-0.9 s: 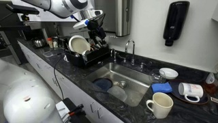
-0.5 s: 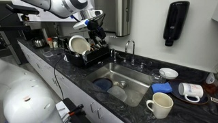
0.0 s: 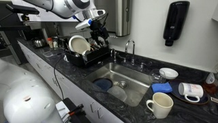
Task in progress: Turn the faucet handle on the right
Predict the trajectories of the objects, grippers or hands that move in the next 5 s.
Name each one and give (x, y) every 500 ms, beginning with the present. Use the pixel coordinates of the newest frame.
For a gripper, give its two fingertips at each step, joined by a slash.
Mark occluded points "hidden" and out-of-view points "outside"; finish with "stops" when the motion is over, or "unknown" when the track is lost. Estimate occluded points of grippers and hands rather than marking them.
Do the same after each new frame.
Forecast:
gripper: (108, 44)/(100, 45) (124, 47)/(113, 49) (135, 50)/(123, 54) (136, 50)/(124, 55) (141, 48)/(131, 55) (145, 48)/(138, 55) (152, 53)/(146, 60) (153, 54)/(147, 60) (152, 53)/(146, 60) (151, 56)/(143, 61) (153, 59)/(145, 63)

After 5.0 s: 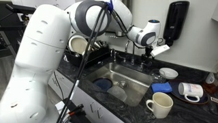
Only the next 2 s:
gripper: (153, 59)/(145, 63) (150, 63)/(143, 66) (144, 66)/(138, 67) (142, 67)/(136, 67) (147, 65)/(140, 66)

